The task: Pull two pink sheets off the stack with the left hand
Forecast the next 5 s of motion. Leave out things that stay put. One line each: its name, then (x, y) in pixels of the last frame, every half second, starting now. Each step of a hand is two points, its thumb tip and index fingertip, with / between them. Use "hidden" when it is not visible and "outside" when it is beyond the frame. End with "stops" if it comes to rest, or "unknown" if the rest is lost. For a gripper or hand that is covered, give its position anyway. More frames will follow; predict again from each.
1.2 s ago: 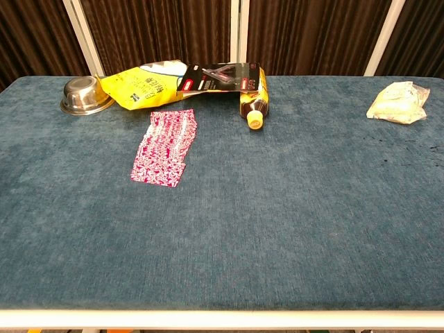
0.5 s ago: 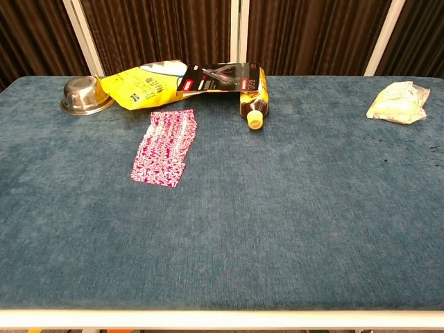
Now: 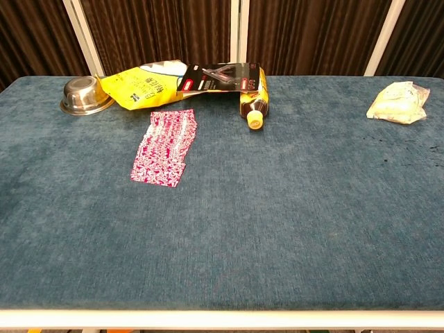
pink patterned card: (157, 172) (157, 172) (157, 172) (157, 172) (140, 172) (98, 173) (68, 172) (68, 172) hidden hidden hidden
pink patterned card: (157, 166) (157, 166) (157, 166) (157, 166) (153, 165) (148, 164) (148, 164) (148, 164) (148, 164) (151, 175) (152, 198)
left robot hand: outside (32, 181)/(75, 138) (110, 188)/(145, 157) (123, 191)/(156, 167) (104, 194)/(138, 173) (61, 191)/(96, 173) (32, 171)/(68, 152) (85, 171)/(119, 151) (113, 178)/(144, 160) (115, 194)/(148, 175) (108, 191)/(146, 167)

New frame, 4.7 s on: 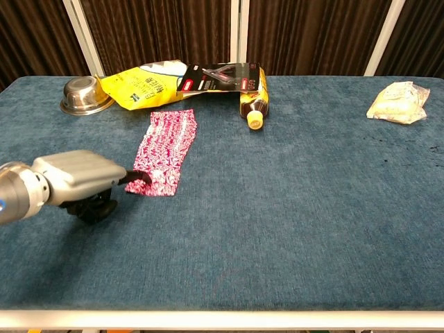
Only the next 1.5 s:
pink patterned card: (152, 182) (152, 208) (153, 223) (153, 223)
left robot hand: (116, 203)/(151, 183) (102, 183)/(142, 157) (94, 171)/(137, 141) outside

